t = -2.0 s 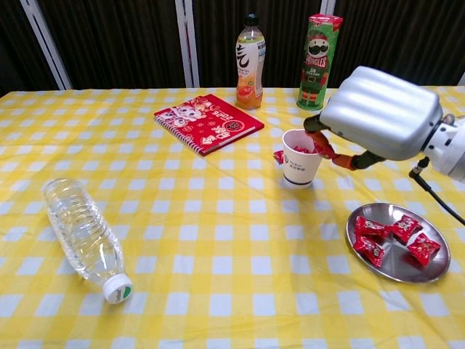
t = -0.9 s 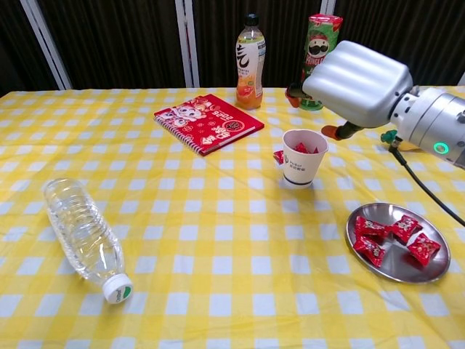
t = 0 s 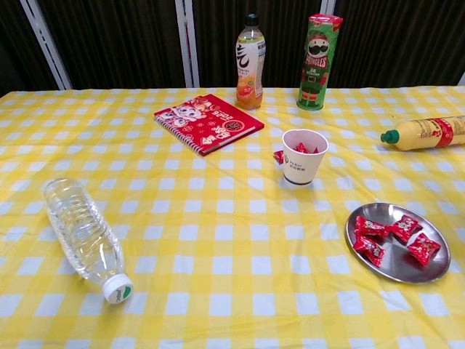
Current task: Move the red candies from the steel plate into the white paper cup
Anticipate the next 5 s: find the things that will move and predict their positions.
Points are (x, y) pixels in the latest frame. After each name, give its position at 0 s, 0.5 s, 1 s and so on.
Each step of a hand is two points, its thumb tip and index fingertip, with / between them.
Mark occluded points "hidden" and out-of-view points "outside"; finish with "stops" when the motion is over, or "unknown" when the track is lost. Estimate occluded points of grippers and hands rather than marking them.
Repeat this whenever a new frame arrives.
red wrapped candy: (282, 156) (282, 156) (282, 156) (282, 156) (282, 156) (282, 156) (282, 156) (282, 156) (272, 154) (265, 142) (270, 133)
left robot hand: outside (0, 87)/(7, 40) (132, 103)/(169, 62) (202, 123)/(231, 97) (241, 140)/(264, 122) (259, 153)/(285, 138) (265, 161)/(290, 147) (266, 163)/(289, 150) (264, 158)/(277, 151) (260, 147)/(269, 141) (266, 132)/(276, 125)

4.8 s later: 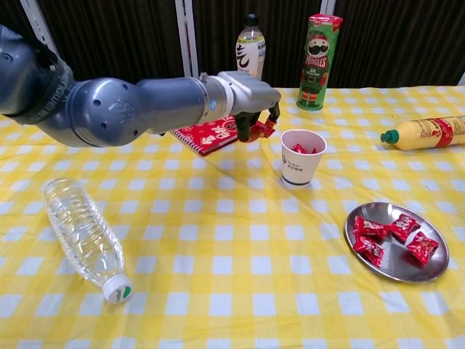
red wrapped candy: (262, 129) (282, 138) (298, 142) (303, 143) stops
red wrapped candy: (369, 250) (369, 250) (369, 250) (369, 250) (369, 250) (369, 250) (369, 250) (368, 249) (366, 244) (361, 234) (349, 193)
left robot hand: (256, 137)/(267, 129) (279, 126)/(289, 117) (298, 134)/(314, 118) (294, 106)/(326, 50) (179, 71)/(200, 0) outside outside outside outside outside outside
right robot hand: outside outside outside outside outside outside outside (389, 263)/(369, 221) (370, 256)/(361, 229) (365, 243)/(362, 228) (351, 201)/(351, 187)

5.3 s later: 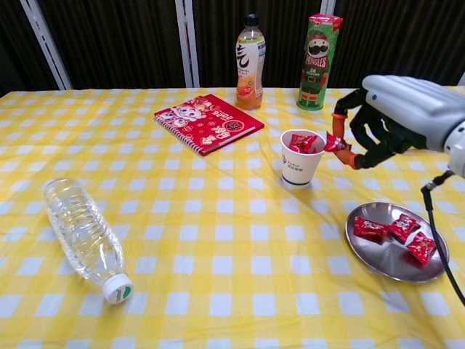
red wrapped candy: (336, 143) (312, 134) (302, 140) stops
red wrapped candy: (371, 229) (371, 229) (371, 229) (371, 229) (371, 229) (371, 229) (370, 223) (369, 207) (347, 126) (316, 133) (309, 137)
right robot hand: (336, 151)/(339, 137) (313, 140)/(314, 127) (314, 145)/(308, 130) (339, 141)/(326, 111) (370, 192)/(356, 161) (374, 230)/(363, 203) (371, 231)/(364, 211) (368, 216)/(368, 201) (346, 134)/(348, 120) (316, 140)/(316, 127) (309, 142)/(306, 127)

